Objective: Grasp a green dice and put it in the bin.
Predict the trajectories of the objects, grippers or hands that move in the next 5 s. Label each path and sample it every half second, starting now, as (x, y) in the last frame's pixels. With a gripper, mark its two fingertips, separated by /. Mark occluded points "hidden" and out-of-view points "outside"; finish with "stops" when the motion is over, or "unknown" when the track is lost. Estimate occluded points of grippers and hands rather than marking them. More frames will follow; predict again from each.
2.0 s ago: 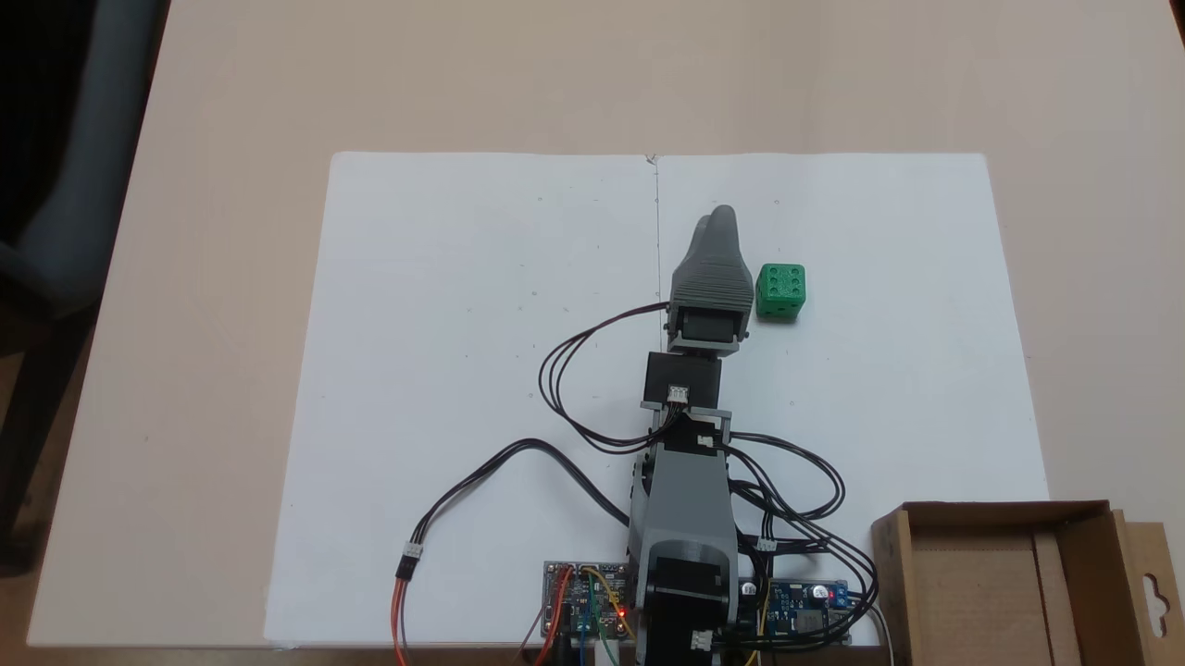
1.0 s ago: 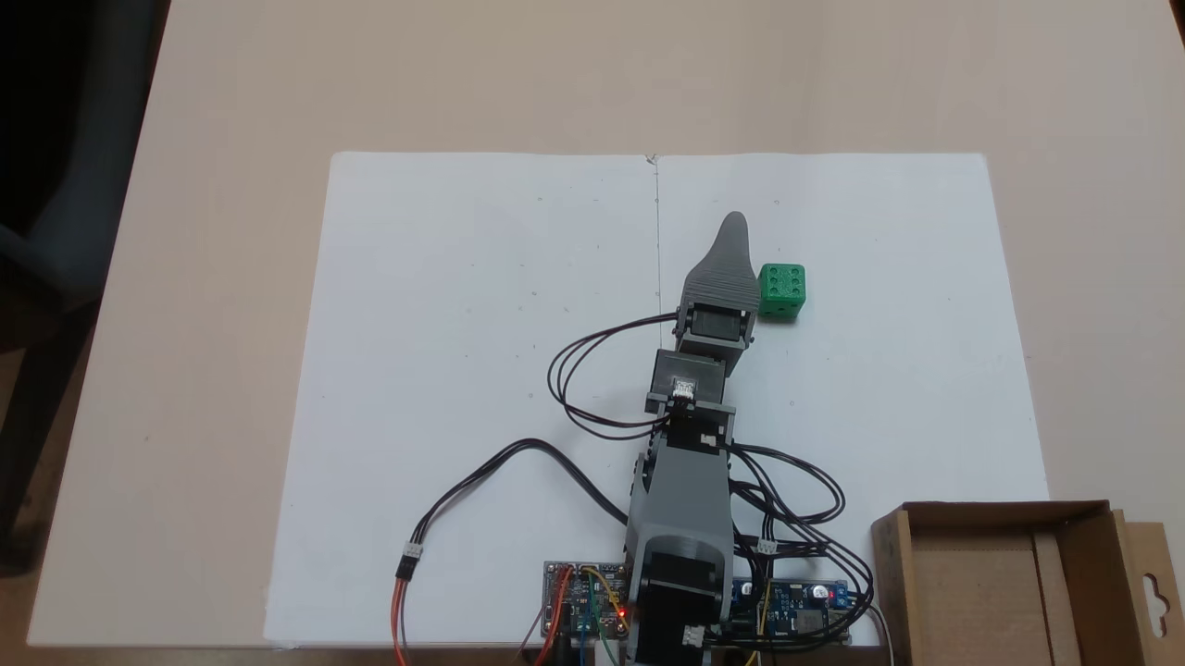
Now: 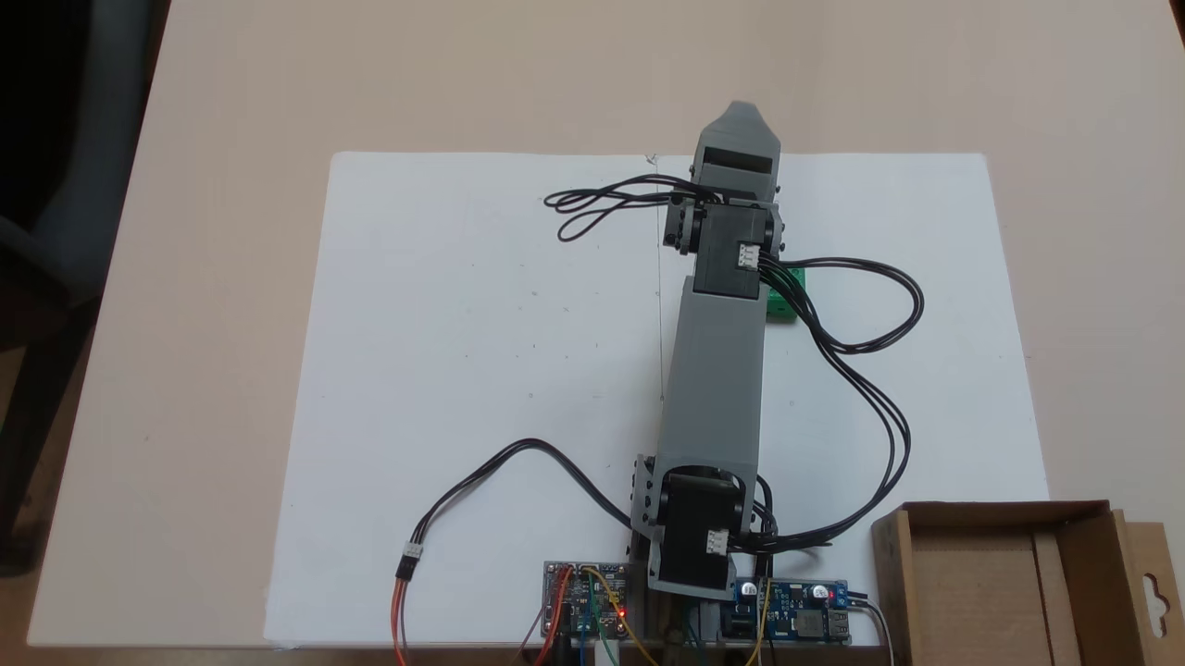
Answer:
gripper: (734, 70)/(723, 145) (751, 224)/(732, 294) (823, 235)/(769, 288) (866, 234)/(804, 273) (857, 231)/(801, 267) (845, 216)/(791, 255) (845, 214)/(793, 251) (848, 208)/(796, 246) (833, 235)/(784, 270) stops

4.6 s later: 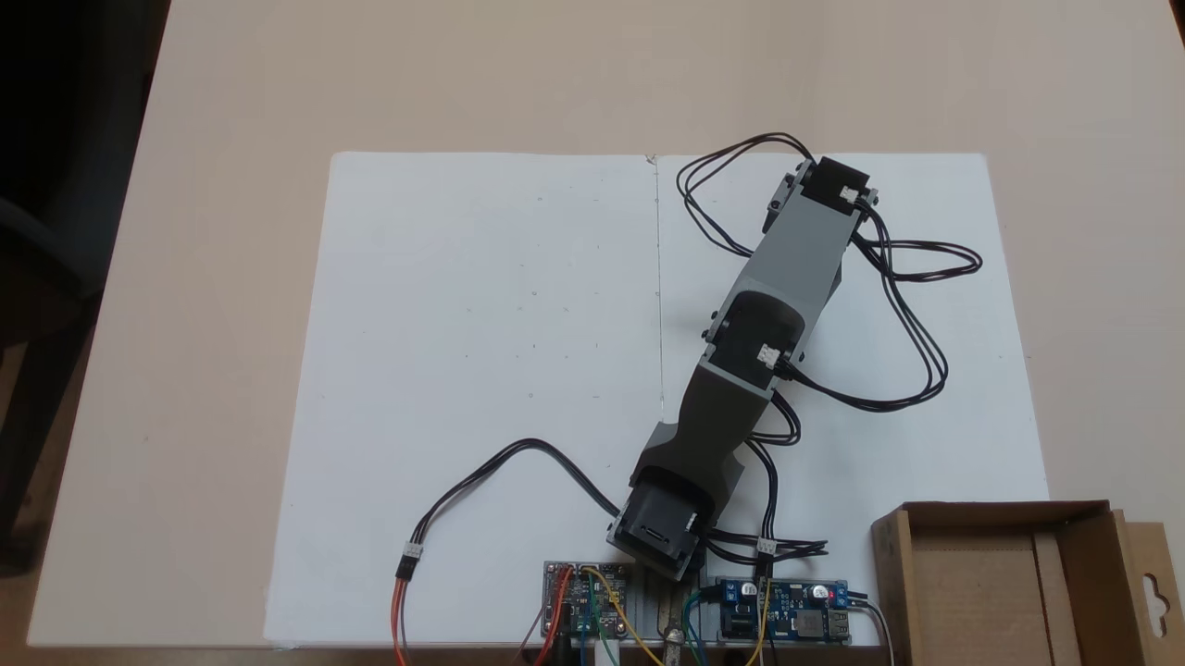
gripper: (839, 235)/(789, 271) (833, 244)/(785, 278) (831, 247)/(784, 281) (830, 245)/(787, 276) (808, 264)/(784, 282) (883, 192)/(856, 214) (1070, 304)/(1027, 313) (1167, 554)/(1118, 536) (1147, 601)/(1073, 564) outside/(1141, 394) (1008, 75)/(951, 140)

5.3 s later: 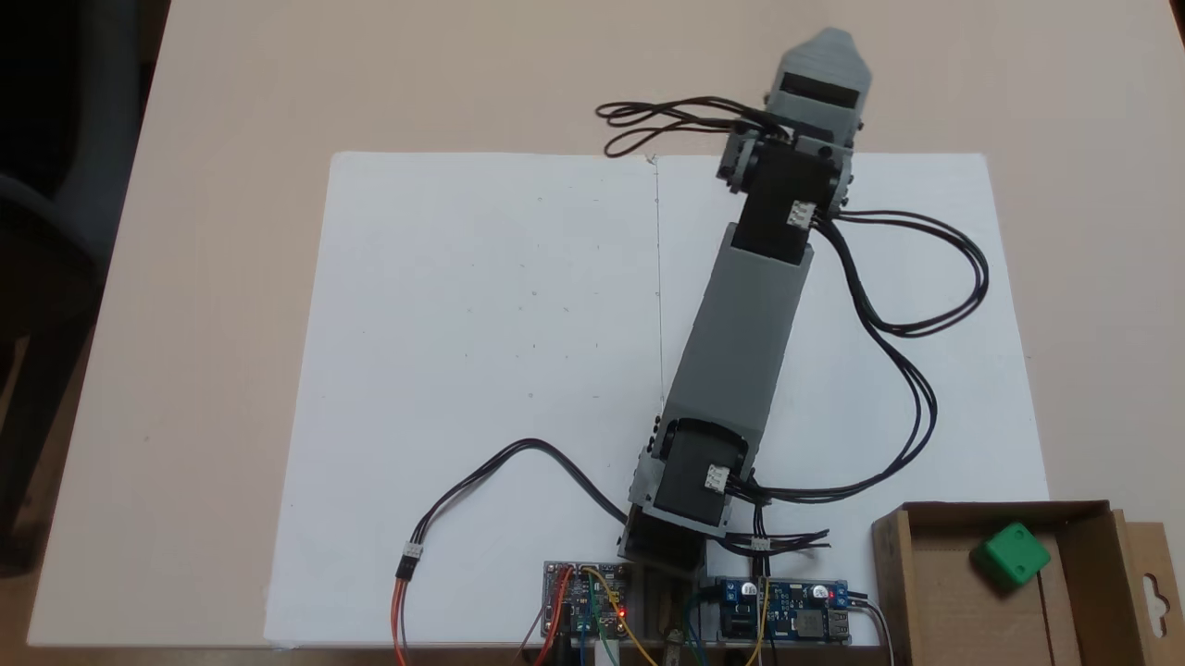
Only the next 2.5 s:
gripper: outside/(805, 75) (696, 14)/(687, 93) (701, 163)/(690, 225) (688, 223)/(680, 277) (691, 222)/(682, 267) (686, 209)/(676, 235)

